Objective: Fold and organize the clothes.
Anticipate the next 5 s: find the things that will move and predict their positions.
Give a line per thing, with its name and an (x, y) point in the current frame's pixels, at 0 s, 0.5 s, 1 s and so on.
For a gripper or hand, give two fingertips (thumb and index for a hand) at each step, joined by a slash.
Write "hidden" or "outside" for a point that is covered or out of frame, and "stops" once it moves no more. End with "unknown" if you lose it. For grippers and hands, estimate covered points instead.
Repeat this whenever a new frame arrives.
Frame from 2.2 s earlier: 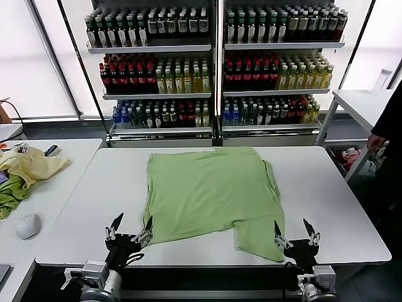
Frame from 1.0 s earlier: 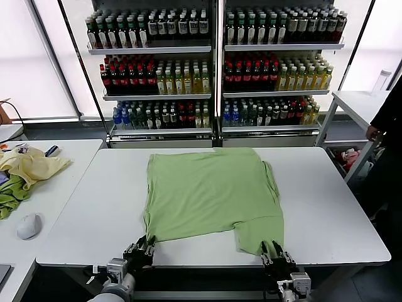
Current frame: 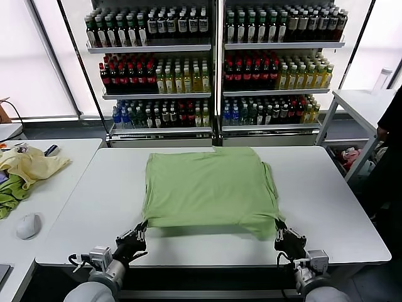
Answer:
light green shirt: (213, 191) (212, 184) (210, 180) (210, 180) (210, 180) (210, 180) (210, 187) (212, 201) (212, 209) stops
human hand: (383, 138)/(380, 141) (380, 135)/(376, 137) (382, 135)/(378, 137) (383, 136)/(379, 139) (383, 138)/(378, 141) (383, 140)/(379, 142) (386, 136)/(381, 138) (388, 133)/(383, 135) (387, 132)/(382, 134) (386, 131)/(380, 132) (385, 130)/(378, 131)
robot's left gripper: (145, 225)/(147, 225) (145, 206)/(147, 206) (149, 194)/(151, 194) (147, 192)/(154, 194) (136, 199)/(157, 202) (143, 203)/(155, 205) (147, 210)/(149, 210) (143, 227)/(144, 227) (126, 225)/(140, 228) (128, 196)/(151, 199) (136, 175)/(157, 178)
robot's right gripper: (279, 215)/(277, 215) (273, 192)/(271, 192) (263, 177)/(261, 177) (264, 178)/(253, 182) (284, 190)/(262, 194) (276, 197)/(266, 199) (273, 206)/(271, 206) (282, 230)/(278, 231) (297, 216)/(277, 219) (283, 184)/(260, 188) (271, 164)/(250, 166)

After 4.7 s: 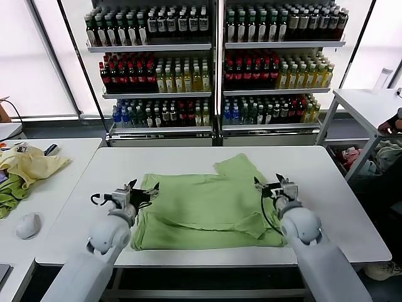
light green shirt: (212, 209) (212, 209) (212, 209) (210, 207) (209, 206) (208, 206) (209, 212) (209, 218) (209, 220) (209, 220) (187, 217)
human hand: (385, 130)/(379, 131) (385, 130)/(378, 131) (384, 129)/(378, 131) (382, 128)/(375, 130) (386, 129)/(381, 130) (399, 140)/(396, 142) (397, 141)/(394, 143) (395, 142)/(392, 145) (390, 146)/(385, 149) stops
robot's left gripper: (134, 186)/(156, 189) (135, 174)/(156, 176) (137, 179)/(157, 180) (145, 182)/(154, 182) (148, 183)/(149, 183) (144, 179)/(145, 179) (147, 187)/(149, 188) (149, 206)/(150, 206) (141, 204)/(153, 207) (132, 210)/(153, 211) (140, 217)/(147, 217)
robot's right gripper: (277, 174)/(256, 177) (266, 162)/(247, 164) (257, 164)/(238, 166) (247, 170)/(240, 170) (246, 167)/(245, 167) (252, 160)/(250, 160) (262, 174)/(261, 175) (266, 200)/(264, 200) (274, 205)/(261, 207) (283, 209)/(260, 212) (283, 207)/(259, 210)

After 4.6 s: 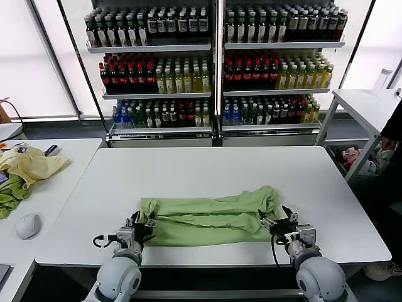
light green shirt: (209, 220) (182, 216) (155, 213) (156, 211) (172, 211) (173, 212) (174, 213) (175, 213) (175, 213) (176, 213) (168, 209)
human hand: (389, 147)/(384, 150) (390, 146)/(384, 149) (390, 146)/(385, 148) outside outside outside (401, 142)/(399, 146) (401, 145)/(398, 150) (400, 147)/(398, 154) (400, 150)/(397, 157) (396, 147)/(389, 155)
robot's left gripper: (135, 212)/(153, 213) (139, 218)/(144, 217) (98, 205)/(100, 205) (103, 182)/(105, 182) (158, 190)/(159, 190) (184, 195)/(188, 194) (172, 199)/(190, 197) (129, 203)/(151, 200) (137, 213)/(157, 210) (147, 210)/(152, 207) (146, 201)/(147, 200)
robot's right gripper: (284, 208)/(260, 212) (283, 206)/(259, 209) (283, 199)/(259, 202) (282, 197)/(258, 202) (278, 197)/(254, 202) (278, 197)/(254, 202) (279, 196)/(255, 201) (280, 196)/(256, 200) stops

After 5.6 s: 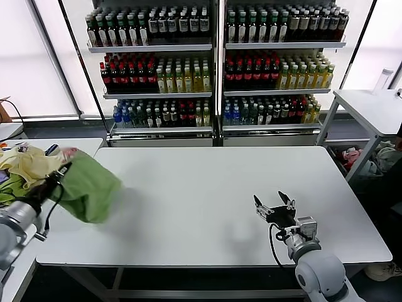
light green shirt: (85, 186) (106, 199) (145, 197) (165, 198) (165, 198) (165, 198) (173, 194) (204, 183) (217, 182) stops
human hand: (400, 142)/(396, 145) (399, 142)/(395, 145) (399, 142)/(395, 145) (398, 142)/(394, 145) (398, 142)/(394, 145) (398, 142)/(394, 145) (398, 142)/(395, 144) (399, 143)/(396, 145) (397, 145)/(393, 148) (397, 148)/(394, 151) (398, 150)/(394, 152)
robot's left gripper: (85, 177)/(85, 176) (95, 171)/(97, 171) (162, 188)/(163, 188) (194, 181)/(205, 184) (158, 179)/(182, 182) (121, 183)/(147, 183) (112, 184)/(138, 184) (115, 184)/(141, 185) (123, 185)/(148, 186) (128, 190)/(155, 191) (133, 193)/(161, 196)
robot's right gripper: (281, 194)/(257, 198) (282, 194)/(257, 198) (286, 192)/(262, 196) (283, 191)/(258, 194) (244, 190)/(222, 193) (206, 193)/(187, 196) (198, 193)/(191, 195) (227, 181)/(225, 182) (264, 167)/(250, 172) (289, 184)/(264, 188) (301, 192)/(273, 196)

